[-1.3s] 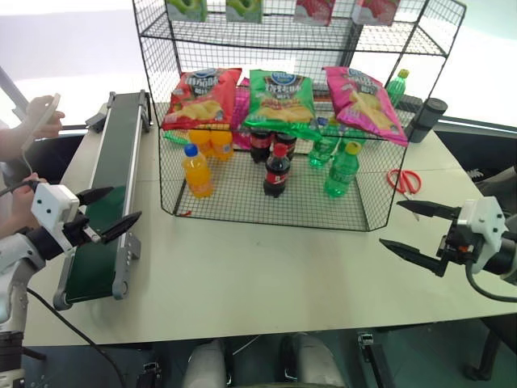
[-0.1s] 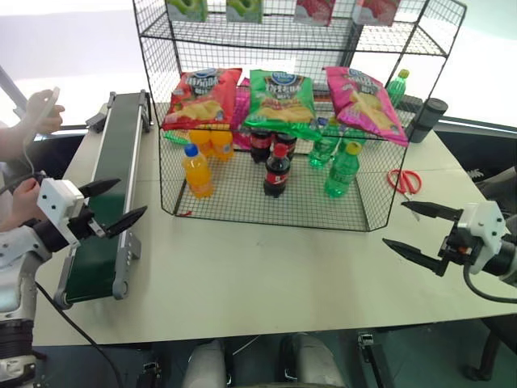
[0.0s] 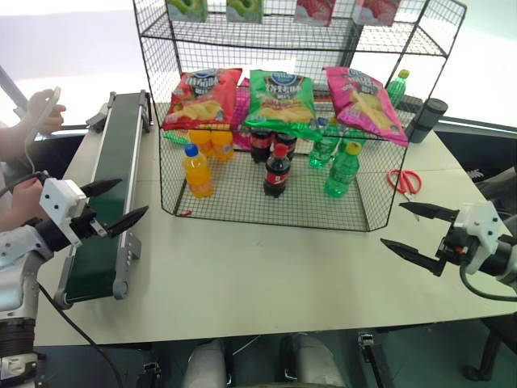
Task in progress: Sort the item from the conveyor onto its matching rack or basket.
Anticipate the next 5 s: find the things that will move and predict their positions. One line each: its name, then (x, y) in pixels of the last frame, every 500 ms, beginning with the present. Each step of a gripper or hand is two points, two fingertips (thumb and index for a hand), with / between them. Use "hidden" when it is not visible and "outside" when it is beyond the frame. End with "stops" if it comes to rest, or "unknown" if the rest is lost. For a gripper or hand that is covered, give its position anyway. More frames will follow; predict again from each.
pink chip bag: (364, 104) (369, 107) (374, 110) (312, 103) (113, 85) (129, 96) (139, 100) (133, 114) (128, 132) (122, 153) (116, 176)
left gripper: (123, 179)/(149, 206) (125, 178)/(151, 205) (127, 177)/(153, 203) (130, 176)/(155, 202) (130, 178)/(155, 204) (129, 179)/(154, 205) (127, 180)/(151, 207) (92, 184)/(122, 214) (64, 191)/(96, 220) (69, 196)/(100, 225) (74, 196)/(105, 227)
right gripper: (398, 205)/(380, 239) (399, 204)/(379, 237) (399, 203)/(379, 235) (399, 203)/(378, 233) (398, 200)/(377, 231) (392, 199)/(371, 230) (383, 196)/(364, 229) (347, 196)/(334, 231) (323, 198)/(314, 237) (316, 200)/(308, 239) (315, 207)/(310, 249)
hand on the left: (53, 91)/(65, 108) (62, 86)/(73, 96) (71, 81)/(81, 85) (78, 78)/(87, 76) (55, 50)/(68, 57) (48, 47)/(64, 54) (50, 48)/(66, 57) (59, 69)/(73, 84) (58, 77)/(72, 94) (59, 77)/(73, 94) (64, 78)/(78, 94)
hand on the right: (36, 180)/(47, 188) (149, 145)/(158, 147) (261, 109)/(269, 107) (298, 63)/(318, 51) (101, 49)/(118, 38) (134, 89)/(142, 83) (163, 99)/(170, 92) (58, 191)/(70, 187) (45, 205)/(58, 202) (47, 202)/(59, 199) (48, 200)/(60, 197)

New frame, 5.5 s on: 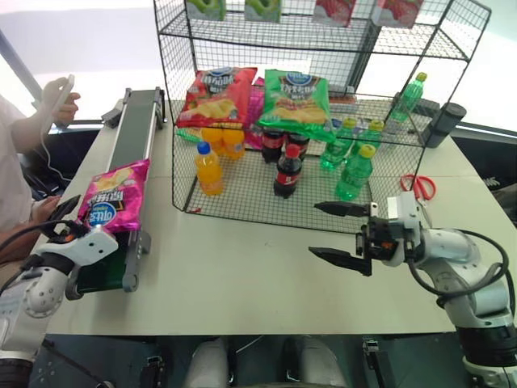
pink chip bag: (114, 200) (122, 176) (111, 167) (190, 178) (244, 178) (258, 185) (340, 157) (402, 107) (382, 100) (372, 94) (373, 90)
left gripper: (81, 194)/(107, 224) (94, 187)/(107, 201) (94, 185)/(100, 189) (166, 194)/(171, 198) (211, 192)/(215, 195) (222, 193)/(226, 196) (210, 183)/(219, 197) (217, 168)/(235, 190) (225, 163)/(248, 187) (233, 160)/(259, 186) (239, 161)/(265, 188)
right gripper: (313, 205)/(308, 248) (312, 203)/(305, 245) (311, 200)/(304, 241) (307, 212)/(308, 245) (298, 214)/(295, 240) (281, 222)/(277, 231) (337, 193)/(335, 199) (422, 136)/(418, 143) (411, 109)/(405, 116) (407, 93)/(399, 101) (412, 87)/(391, 105)
hand on the left: (65, 79)/(80, 95) (60, 82)/(77, 98) (56, 84)/(75, 100) (50, 87)/(68, 102) (51, 85)/(68, 101) (52, 85)/(69, 101) (59, 84)/(76, 100) stops
hand on the right: (48, 200)/(60, 197) (39, 208)/(50, 206) outside (38, 208)/(50, 205) (39, 206)/(51, 203) (40, 205)/(52, 202) (45, 202)/(58, 199) (40, 205)/(53, 201) stops

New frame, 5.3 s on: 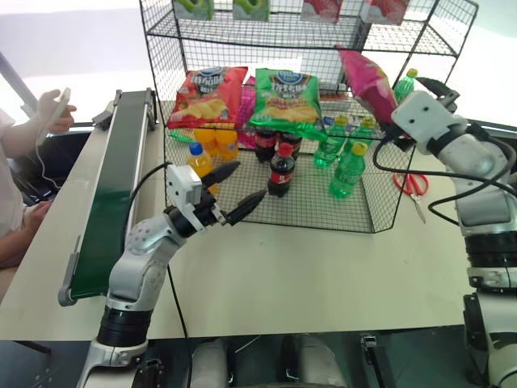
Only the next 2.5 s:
pink chip bag: (369, 86) (364, 84) (357, 91) (363, 95) (365, 100) (368, 105)
left gripper: (241, 162)/(267, 189) (244, 166)/(270, 194) (244, 167)/(270, 195) (244, 167)/(270, 196) (218, 172)/(242, 199) (191, 178)/(215, 202)
right gripper: (415, 78)/(376, 112) (410, 90)/(372, 114) (397, 95)/(371, 116) (388, 90)/(369, 119) (383, 124)/(363, 156) (378, 158)/(356, 192)
hand on the left: (59, 91)/(76, 108) (79, 113)/(89, 129) (84, 120)/(94, 135) stops

